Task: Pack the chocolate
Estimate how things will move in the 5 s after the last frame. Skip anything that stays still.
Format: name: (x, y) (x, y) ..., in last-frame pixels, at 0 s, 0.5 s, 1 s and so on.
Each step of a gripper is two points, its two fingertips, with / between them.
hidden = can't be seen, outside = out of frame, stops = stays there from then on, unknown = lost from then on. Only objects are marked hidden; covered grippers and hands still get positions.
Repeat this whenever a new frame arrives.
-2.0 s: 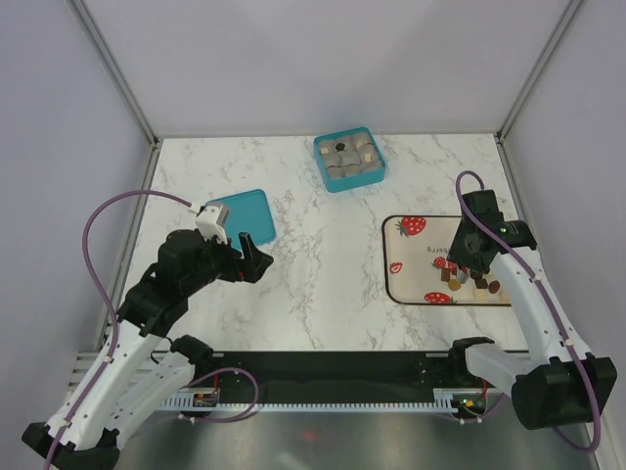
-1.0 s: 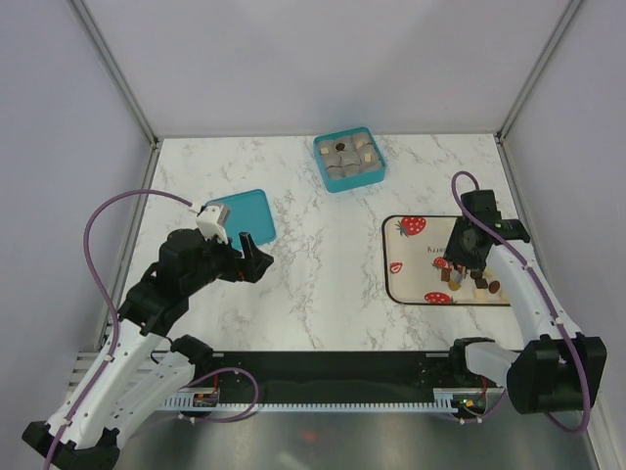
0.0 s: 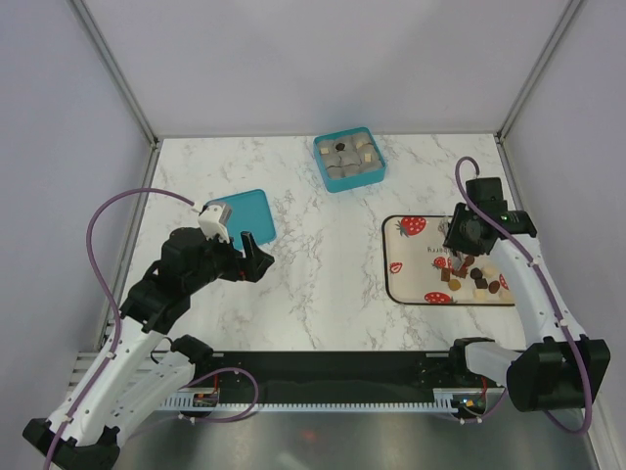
metal tongs: (451, 247) (399, 198) (357, 166) (356, 169) (354, 169) (360, 171) (376, 177) (407, 218) (435, 266) (443, 283) (443, 288)
robot's right gripper: (447, 245)/(457, 249) (411, 199)/(421, 201) (355, 166)/(364, 167) (354, 172)/(363, 172) (351, 174)/(362, 174) (350, 173)/(363, 173) (359, 164)/(372, 164) (403, 219)/(417, 220) (429, 273)/(444, 275) (437, 288)/(452, 292) (440, 294)/(455, 298)

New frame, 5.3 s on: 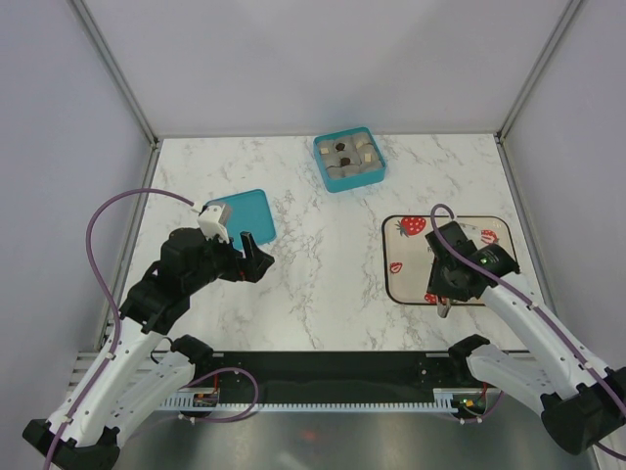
metal tongs: (443, 291) (435, 275) (405, 217) (367, 167) (347, 164) (343, 169) (342, 166) (362, 173) (397, 206) (439, 248) (465, 266)
robot's right gripper: (433, 291)/(447, 295) (431, 283)/(442, 285) (406, 222)/(415, 223) (360, 158)/(368, 159) (341, 169)/(348, 169) (338, 176)/(347, 175) (336, 172)/(349, 171) (349, 168)/(361, 168) (391, 208)/(405, 207) (436, 252)/(449, 254) (465, 264)/(479, 270)

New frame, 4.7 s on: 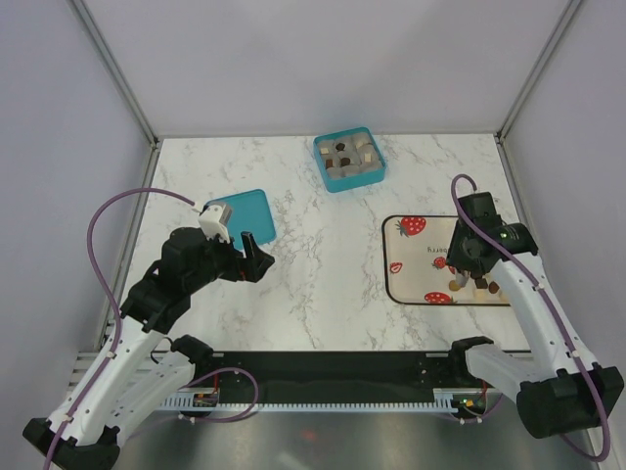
metal tongs: (459, 263) (471, 268) (468, 272) (466, 270) (462, 259) (439, 211) (383, 166) (379, 168) stops
robot's right gripper: (453, 263)/(466, 267) (468, 266)/(482, 272) (460, 273)/(474, 280) (456, 270)/(468, 276) (455, 262)/(464, 266) (430, 207)/(438, 210) (378, 168)/(386, 169) (379, 173)/(387, 173) (378, 179)/(385, 179) stops

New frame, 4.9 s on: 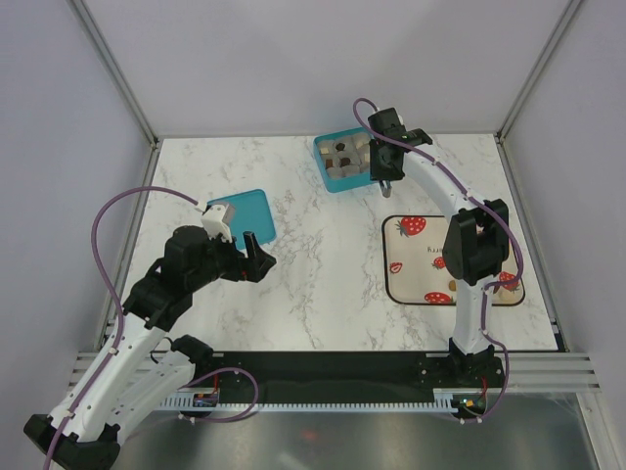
metal tongs: (379, 172) (380, 172) (403, 191) (439, 248) (459, 273) (459, 285) (457, 291) (451, 284) (425, 246) (387, 190) (368, 164)
robot's right gripper: (378, 179)/(388, 179) (379, 180)/(389, 179) (395, 182)/(407, 182) (435, 252)/(448, 255) (452, 275)/(466, 281) (450, 286)/(465, 293) (448, 295)/(464, 301) (443, 296)/(455, 301) (427, 226)/(437, 229) (376, 166)/(385, 167) (365, 174)/(374, 173)

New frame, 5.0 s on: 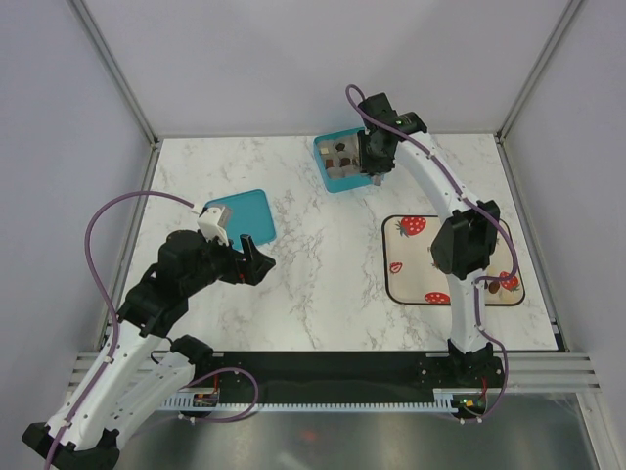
metal tongs: (368, 164) (366, 169) (365, 171) (365, 172) (370, 172) (407, 198) (470, 260) (468, 272) (465, 280) (462, 278) (455, 255)
robot's right gripper: (365, 174)/(374, 174) (364, 178)/(373, 177) (362, 180)/(372, 179) (362, 180)/(374, 178) (363, 177)/(375, 175) (398, 208)/(411, 209) (465, 262)/(478, 269) (459, 272)/(474, 281) (456, 282)/(472, 290) (454, 284)/(467, 290) (455, 263)/(467, 267)

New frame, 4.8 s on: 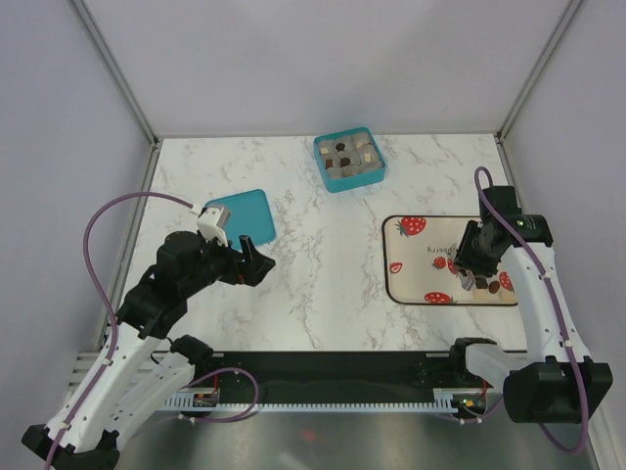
metal tongs: (461, 268) (442, 227) (386, 194) (349, 175) (349, 180) (347, 185) (347, 185) (348, 185) (348, 180) (325, 183) (328, 239)
robot's right gripper: (455, 269)/(467, 274) (438, 230)/(449, 233) (361, 174)/(371, 174) (348, 179)/(357, 178) (345, 183)/(355, 182) (344, 190)/(355, 188) (343, 190)/(356, 188) (344, 191)/(357, 188) (344, 188)/(358, 185) (322, 187)/(336, 184) (313, 223)/(327, 219)

